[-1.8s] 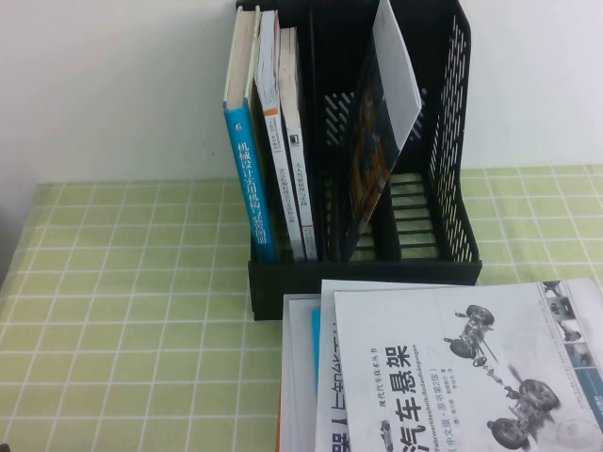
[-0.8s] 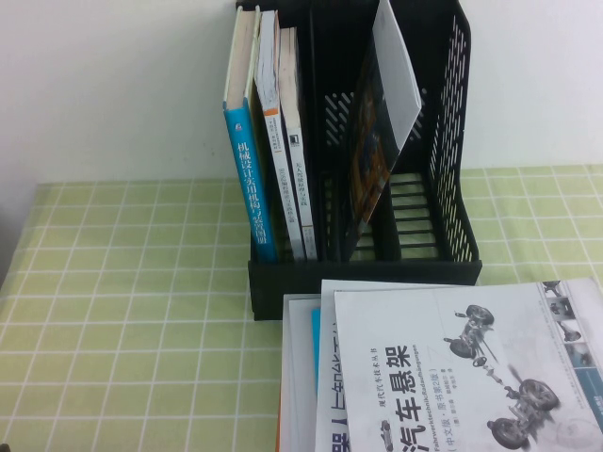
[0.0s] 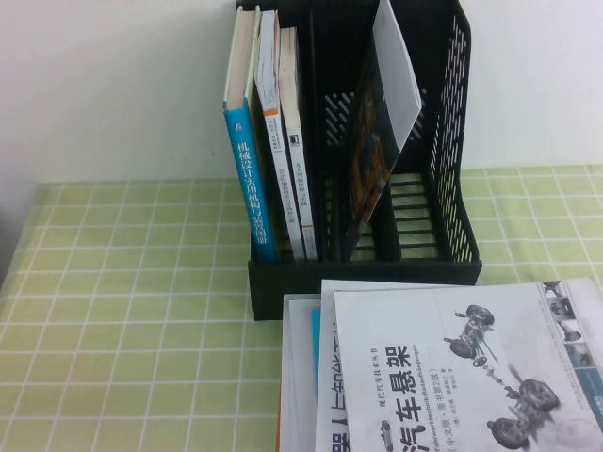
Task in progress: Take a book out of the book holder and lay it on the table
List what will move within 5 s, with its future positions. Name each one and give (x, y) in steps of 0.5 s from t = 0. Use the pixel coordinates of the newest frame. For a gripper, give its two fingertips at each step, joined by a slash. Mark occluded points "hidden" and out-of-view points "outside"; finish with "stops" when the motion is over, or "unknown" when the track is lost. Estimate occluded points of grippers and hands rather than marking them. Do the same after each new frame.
thin grey and white booklet: (379, 128) (379, 128) (379, 128) (379, 128) (379, 128) (376, 125) (373, 120) (393, 125) (429, 137) (434, 218) (460, 325)
robot's left gripper: outside outside outside (35, 264)/(35, 264) (216, 194)/(216, 194) (336, 106)/(336, 106) (319, 105)/(319, 105) (323, 107)/(323, 107) (271, 53)/(271, 53) (30, 148)/(30, 148) outside
robot's right gripper: outside outside outside outside outside (441, 190)/(453, 183) (358, 137)/(391, 133) (348, 43)/(349, 42) (417, 44)/(417, 42) (430, 224)/(430, 222) (436, 386)/(436, 383)

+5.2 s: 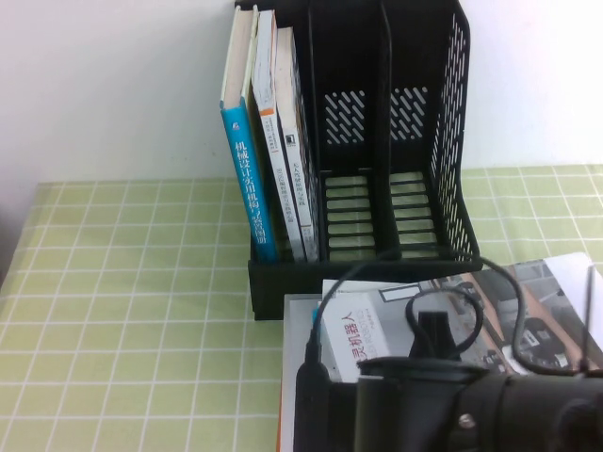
robot's left gripper: outside (38, 274)/(38, 274) outside (84, 410)/(84, 410) (100, 429)/(100, 429) outside outside stops
robot's right gripper: (440, 427)/(440, 424) outside/(435, 418) outside outside outside outside outside outside outside outside outside

